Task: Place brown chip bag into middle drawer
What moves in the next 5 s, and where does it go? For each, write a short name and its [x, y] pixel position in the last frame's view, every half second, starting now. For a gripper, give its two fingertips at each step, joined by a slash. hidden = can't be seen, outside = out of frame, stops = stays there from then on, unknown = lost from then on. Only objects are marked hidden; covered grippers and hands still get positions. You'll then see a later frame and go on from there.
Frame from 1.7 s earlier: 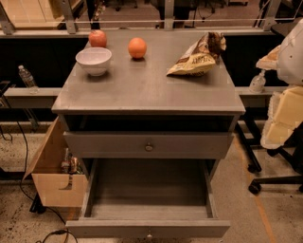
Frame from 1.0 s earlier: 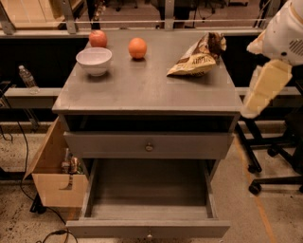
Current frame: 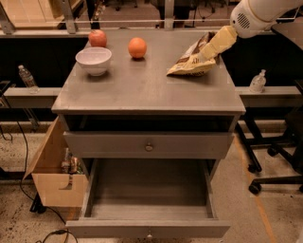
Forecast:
brown chip bag: [199, 56] [199, 56] [199, 56] [199, 56] [199, 56] [199, 56] [200, 57] [202, 55] [210, 57] [222, 63] [223, 66]
robot gripper: [200, 59]/[218, 32] [199, 55]/[218, 32] [195, 52]/[220, 35] [189, 51]/[224, 41] [183, 56]/[231, 52] [187, 59]/[222, 55] [193, 56]/[213, 54] [200, 50]/[208, 49] [208, 51]/[215, 50] [218, 55]/[225, 54] [220, 58]/[226, 57]

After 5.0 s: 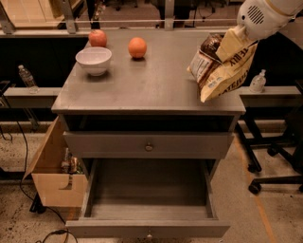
brown chip bag: [223, 66] [227, 68] [231, 85] [232, 111] [227, 144] [226, 158] [230, 166] [232, 174] [226, 179] [213, 189] [195, 197]
robot gripper: [220, 58]/[226, 57] [224, 60]/[231, 59] [231, 77]/[237, 75] [235, 103]/[242, 101] [232, 133]/[239, 131] [233, 148]/[240, 145] [236, 159]/[242, 155] [237, 168]/[243, 164] [230, 174]/[236, 171] [216, 185]/[222, 182] [196, 194]/[201, 191]

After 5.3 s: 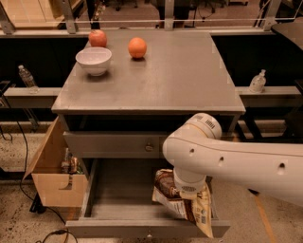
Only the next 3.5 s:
brown chip bag: [185, 199] [172, 191] [159, 187] [152, 187] [151, 187] [154, 190] [160, 198] [160, 196]
robot gripper: [184, 196]/[189, 193] [176, 190]/[181, 187] [165, 186]/[170, 182] [158, 185]/[163, 182] [157, 185]/[162, 182] [157, 187]/[162, 181] [158, 193]/[163, 180] [158, 208]/[162, 170]

